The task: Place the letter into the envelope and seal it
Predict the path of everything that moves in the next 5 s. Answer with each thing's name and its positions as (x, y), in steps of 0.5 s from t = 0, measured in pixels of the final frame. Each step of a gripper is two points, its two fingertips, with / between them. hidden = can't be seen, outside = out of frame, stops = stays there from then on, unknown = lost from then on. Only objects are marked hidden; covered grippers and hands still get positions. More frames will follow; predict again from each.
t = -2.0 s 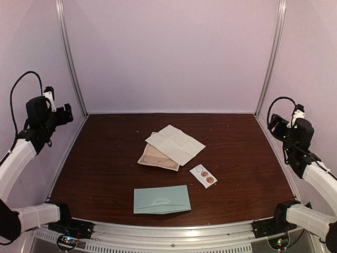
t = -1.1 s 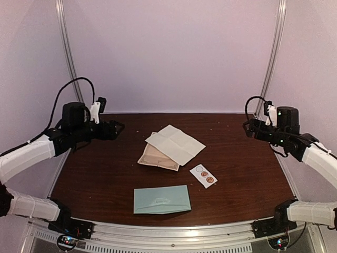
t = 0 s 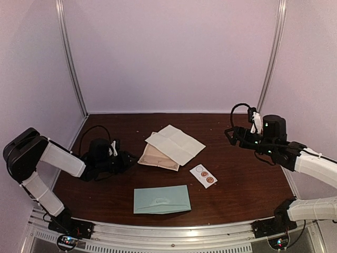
peach ornate letter: (162, 153) (162, 153) (163, 153) (159, 149) (118, 121) (145, 117) (169, 119) (183, 123) (181, 124) (184, 118) (191, 120)
robot's left gripper: (134, 163)/(139, 159) (137, 164)/(141, 161) (141, 162)/(143, 160) (137, 152)/(137, 152) (109, 113)/(109, 113) (142, 106)/(142, 106) (154, 115)/(154, 115) (153, 121)/(153, 121) (152, 121)/(152, 121) (150, 114)/(150, 123) (117, 90)/(131, 96)
robot's right gripper: (225, 132)/(240, 135) (227, 129)/(242, 133) (229, 129)/(244, 132) (232, 128)/(248, 131) (234, 127)/(250, 130) (222, 126)/(235, 126) (210, 133)/(219, 128) (208, 125)/(215, 119) (209, 121)/(210, 119) (213, 117)/(213, 117) (216, 117)/(216, 117)

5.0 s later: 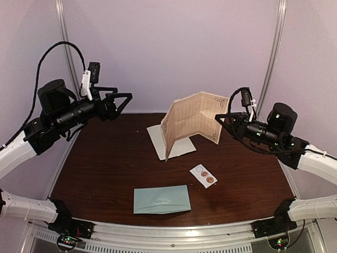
peach ornate letter: (192, 120) (190, 120) (189, 125) (188, 129) (185, 131) (186, 130) (187, 127) (188, 126) (187, 125) (185, 125) (180, 127)
robot's left gripper: (118, 91)/(132, 96) (150, 116)/(159, 128) (162, 123)/(168, 137) (169, 123)/(173, 138) (172, 125)/(174, 133) (173, 129)/(173, 130) (173, 127)/(173, 127) (172, 126)/(173, 130) (173, 127)/(173, 127) (169, 128)/(169, 128) (167, 128)/(167, 128)
robot's right gripper: (216, 117)/(216, 117) (214, 116)/(214, 116) (209, 120)/(209, 120) (206, 123)/(206, 123) (205, 125)/(205, 125) (205, 125)/(205, 125) (208, 123)/(208, 123) (208, 123)/(208, 123) (208, 122)/(208, 122) (224, 109)/(232, 110) (198, 132)/(209, 128)

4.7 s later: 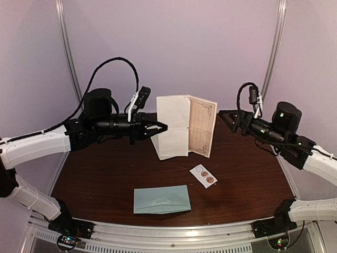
peach ornate letter: (183, 125) (178, 128) (176, 131) (177, 135) (179, 134) (183, 132) (181, 136) (176, 137) (175, 133) (194, 122) (212, 116)
robot's left gripper: (167, 128)/(167, 128) (167, 129)/(167, 129) (168, 132)/(168, 132) (170, 137)/(170, 137) (170, 136)/(170, 138) (154, 118)/(157, 131) (159, 120)/(163, 132) (168, 138)/(169, 143) (169, 138)/(169, 138) (165, 143)/(166, 149) (173, 176)/(175, 180)
robot's right gripper: (219, 113)/(229, 114) (190, 135)/(197, 127) (187, 135)/(192, 127) (180, 138)/(183, 132) (181, 134)/(181, 134) (190, 125)/(190, 125) (183, 135)/(183, 135) (179, 134)/(179, 134) (178, 134)/(179, 132) (192, 124)/(192, 124) (216, 118)/(216, 118)

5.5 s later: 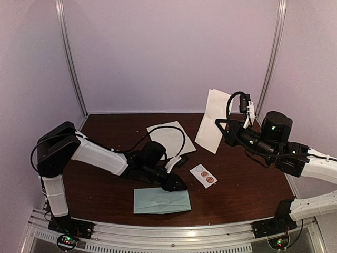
peach ornate letter: (214, 121) (215, 121) (216, 120) (217, 121) (217, 121) (203, 137) (181, 159) (170, 169) (169, 163) (160, 133) (160, 129)
robot's left gripper: (185, 187)/(187, 189) (185, 191)/(187, 193) (183, 187)/(185, 189) (160, 176)/(163, 178) (151, 170)/(155, 172) (146, 164)/(151, 166) (150, 141)/(155, 148) (159, 139)/(163, 146) (161, 152)/(161, 152) (144, 120)/(144, 120) (136, 112)/(136, 112)
robot's right gripper: (217, 121)/(217, 121) (217, 121)/(217, 121) (218, 120)/(218, 120) (220, 120)/(220, 120) (220, 121)/(220, 121) (204, 139)/(204, 139) (181, 157)/(181, 157) (171, 171)/(171, 171) (171, 169)/(171, 169) (180, 150)/(187, 147) (175, 134)/(176, 133)

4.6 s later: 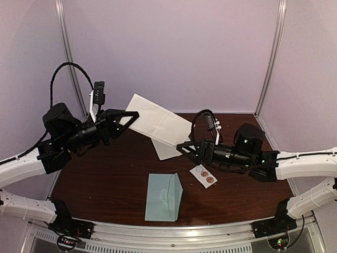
peach ornate letter: (157, 121) (161, 132) (166, 144) (170, 155) (167, 163) (164, 168) (163, 157) (164, 135) (162, 130) (166, 134) (173, 167)
robot's left gripper: (138, 113)/(138, 113) (136, 112)/(136, 112) (121, 114)/(130, 117) (154, 134)/(159, 143) (165, 153)/(167, 161) (166, 161)/(166, 162) (162, 151)/(162, 151) (155, 124)/(155, 124) (153, 122)/(153, 122) (152, 127)/(155, 130) (142, 171)/(150, 171)
robot's right gripper: (177, 147)/(183, 145) (175, 132)/(176, 132) (187, 134)/(187, 134) (186, 159)/(186, 159) (183, 168)/(183, 168) (181, 169)/(181, 169) (187, 144)/(198, 136) (182, 132)/(190, 132) (168, 130)/(171, 129) (171, 130)/(171, 130) (178, 168)/(178, 168)

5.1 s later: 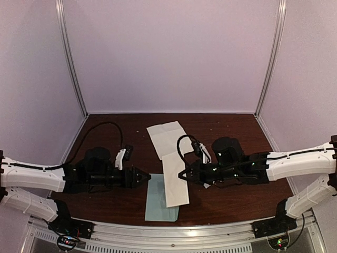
peach ornate letter: (175, 179) (181, 194) (183, 195) (183, 194) (181, 194) (180, 194) (179, 193) (180, 195) (182, 197) stops
light blue envelope: (163, 197) (163, 197) (164, 197) (165, 197) (165, 197) (165, 197) (165, 197) (166, 198) (167, 200) stops
robot's left gripper: (141, 177)/(150, 176) (142, 184)/(150, 184) (140, 193)/(148, 191) (142, 196)/(148, 195) (145, 198)/(150, 197) (147, 199)/(151, 198) (147, 199)/(151, 198) (147, 198)/(151, 198) (148, 198)/(152, 198) stops
robot's right gripper: (179, 176)/(179, 176) (184, 193)/(184, 193) (188, 193)/(188, 193) (188, 190)/(188, 190) (187, 190)/(187, 190) (184, 191)/(184, 191) (184, 191)/(184, 191) (186, 191)/(186, 191) (187, 194)/(187, 194) (185, 195)/(185, 195) (183, 195)/(183, 195)

